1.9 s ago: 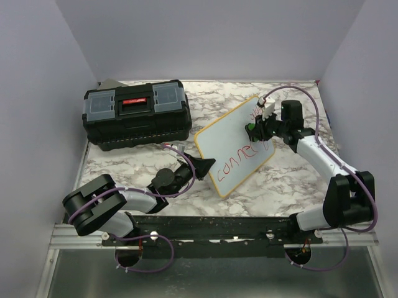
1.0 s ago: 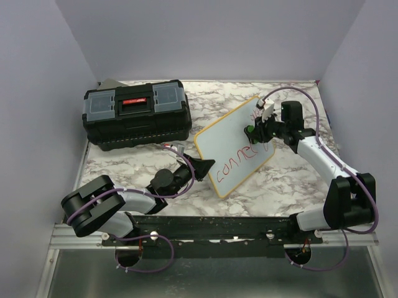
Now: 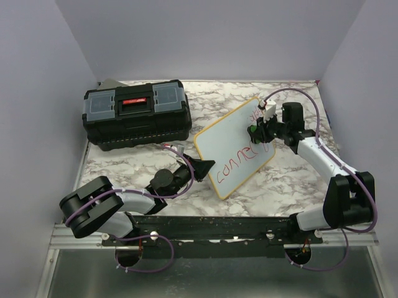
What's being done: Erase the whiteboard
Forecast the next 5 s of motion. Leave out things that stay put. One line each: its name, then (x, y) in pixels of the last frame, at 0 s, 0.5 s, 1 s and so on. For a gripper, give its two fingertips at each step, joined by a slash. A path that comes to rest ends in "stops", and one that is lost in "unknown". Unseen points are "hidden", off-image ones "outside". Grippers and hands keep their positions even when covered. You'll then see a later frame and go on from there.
green and black eraser: (253, 132) (253, 122) (249, 127) (250, 123) (252, 116) (251, 126) (257, 116) (253, 122) (251, 121) (251, 118) (255, 113)
robot's right gripper: (252, 134)/(254, 133) (252, 124)/(254, 122) (247, 128)/(249, 126) (252, 128)/(254, 127) (250, 118)/(253, 116) (250, 131)/(252, 130) (256, 113)/(258, 112) (250, 128)/(252, 126) (254, 116)/(257, 115) (248, 123)/(250, 122) (253, 117)/(256, 116)

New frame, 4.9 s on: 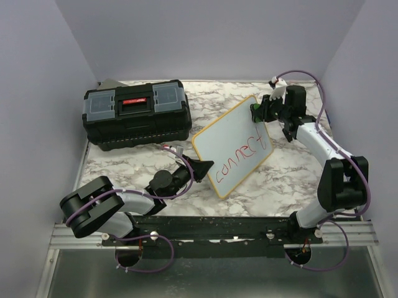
green and black eraser: (256, 111) (251, 123) (256, 109) (255, 109) (255, 107) (255, 105) (255, 106) (254, 112) (254, 117) stops
robot's right gripper: (254, 113)/(256, 112) (249, 124)/(251, 123) (253, 110)/(256, 109) (249, 118)/(251, 117) (254, 111)/(256, 110) (251, 112)/(254, 111) (254, 116)/(257, 115) (249, 115)/(251, 114) (251, 120)/(254, 119) (251, 111)/(253, 110) (254, 126)/(256, 124)

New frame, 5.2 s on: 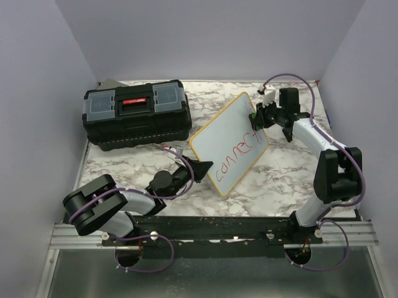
green and black eraser: (254, 120) (253, 113) (253, 107) (253, 112) (252, 106) (253, 113) (254, 116) (252, 108) (254, 114) stops
robot's right gripper: (253, 121)/(255, 120) (252, 122)/(254, 120) (251, 111)/(253, 109) (255, 121)/(257, 120) (250, 108)/(252, 107) (253, 121)/(255, 120) (250, 110)/(252, 110) (250, 113)/(252, 113) (252, 112)/(254, 113) (247, 103)/(249, 103) (254, 120)/(256, 120)

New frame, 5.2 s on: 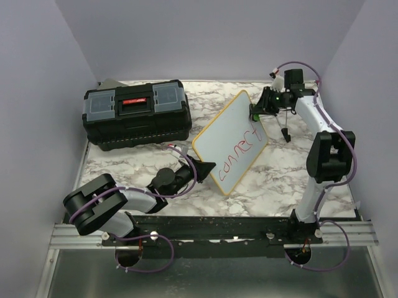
green and black eraser: (254, 113) (238, 117) (240, 113) (243, 109) (246, 105) (253, 116) (252, 113) (252, 112) (247, 111) (234, 117) (237, 126)
robot's right gripper: (251, 112)/(253, 113) (236, 116)/(238, 116) (248, 105)/(250, 105) (254, 114)/(257, 113) (244, 104)/(246, 103) (250, 117)/(253, 116) (244, 104)/(246, 103) (251, 115)/(253, 114) (244, 103)/(247, 103) (233, 127)/(235, 126) (235, 120)/(237, 118)

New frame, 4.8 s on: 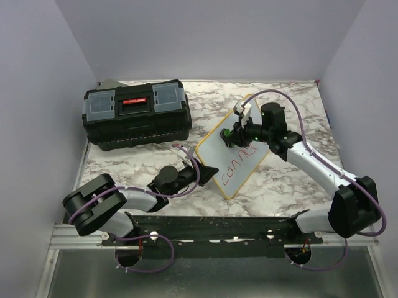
yellow-framed whiteboard: (234, 147) (238, 148) (239, 148) (239, 149) (240, 149) (241, 150) (243, 152) (244, 155) (245, 154) (244, 150) (241, 147)
green and black eraser: (227, 137) (244, 121) (235, 139) (245, 129) (255, 119) (257, 120) (248, 137) (252, 127) (242, 145) (236, 160) (233, 169)
robot's left gripper: (219, 169)/(219, 169) (220, 170)/(220, 170) (221, 170)/(221, 170) (221, 169)/(221, 169) (221, 170)/(221, 170) (222, 170)/(222, 170) (223, 172)/(223, 172) (223, 171)/(223, 171) (223, 170)/(223, 170) (224, 163)/(224, 163) (224, 160)/(224, 160)
robot's right gripper: (227, 137)/(228, 134) (252, 117)/(254, 115) (232, 139)/(233, 137) (254, 122)/(256, 121) (239, 130)/(241, 128) (259, 119)/(262, 118) (242, 142)/(244, 139) (243, 128)/(245, 126) (235, 145)/(237, 143) (239, 164)/(240, 161) (234, 168)/(235, 165)

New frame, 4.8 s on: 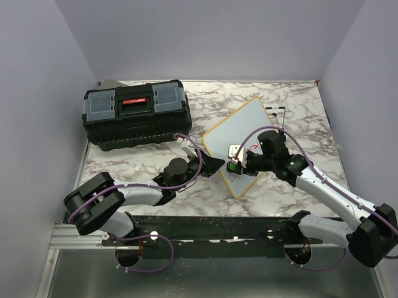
yellow-framed whiteboard: (241, 147) (241, 147) (240, 147) (240, 147) (239, 145) (238, 143) (238, 142) stops
green and black eraser: (233, 167) (234, 171) (235, 180) (237, 189) (231, 174) (229, 168) (230, 171) (232, 170) (231, 169) (232, 169) (232, 162)
robot's right gripper: (234, 168)/(235, 165) (234, 172)/(234, 169) (232, 172)/(232, 169) (235, 187)/(235, 184) (228, 162)/(229, 159) (235, 184)/(234, 181) (233, 170)/(234, 167) (229, 167)/(229, 164) (232, 177)/(232, 174) (235, 158)/(236, 155) (230, 168)/(230, 165)

